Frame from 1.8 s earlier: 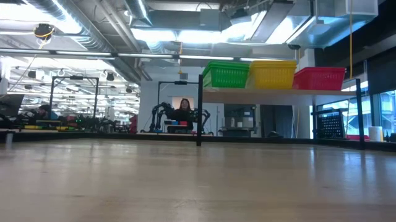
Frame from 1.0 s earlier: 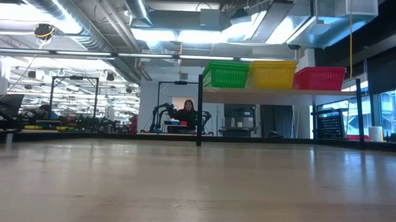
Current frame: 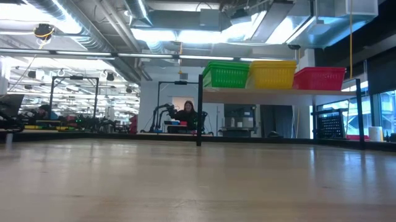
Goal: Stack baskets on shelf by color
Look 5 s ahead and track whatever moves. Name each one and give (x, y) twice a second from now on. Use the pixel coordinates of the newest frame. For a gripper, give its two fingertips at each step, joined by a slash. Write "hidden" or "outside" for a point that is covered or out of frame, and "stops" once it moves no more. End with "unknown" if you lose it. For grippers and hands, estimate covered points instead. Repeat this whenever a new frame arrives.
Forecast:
red plastic basket: hidden hidden hidden hidden hidden hidden (55, 108) (187, 93) (226, 131) (233, 136) (237, 136)
robot's left gripper: outside outside outside outside outside outside outside (164, 80)/(164, 80) (185, 113)/(185, 113) (198, 122)/(193, 123) (205, 121)/(198, 122)

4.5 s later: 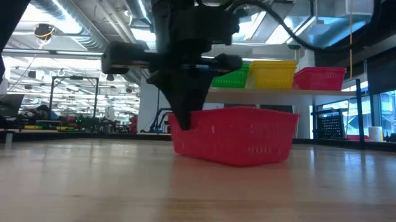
red plastic basket: (233, 136) (237, 136) (242, 136) (246, 136) stops
robot's left gripper: (198, 122)/(193, 123) (205, 121)/(198, 122) (215, 88)/(209, 90) outside outside outside outside outside outside outside outside
robot's right gripper: outside outside outside outside outside outside outside outside (268, 59)/(278, 63) (256, 99)/(265, 100) (247, 118)/(256, 119)

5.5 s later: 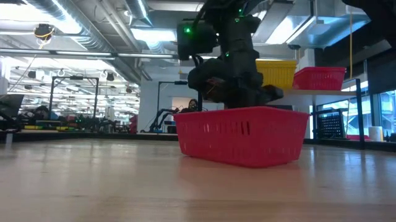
red plastic basket: (241, 136) (247, 62) hidden hidden (312, 28) (313, 47) (315, 50) (318, 70) (319, 76) stops
robot's right gripper: (249, 137)/(250, 137) (253, 69)/(254, 69) outside outside (314, 12)/(314, 12) (321, 42)/(321, 42) (321, 46)/(321, 46) (317, 46)/(321, 46) (303, 26)/(304, 27) outside outside

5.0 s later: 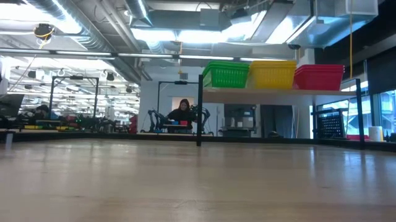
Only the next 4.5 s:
robot's left gripper: outside outside outside outside (91, 36)/(91, 36) (90, 41)/(90, 41) stops
robot's right gripper: outside outside outside outside (327, 31)/(327, 31) stops

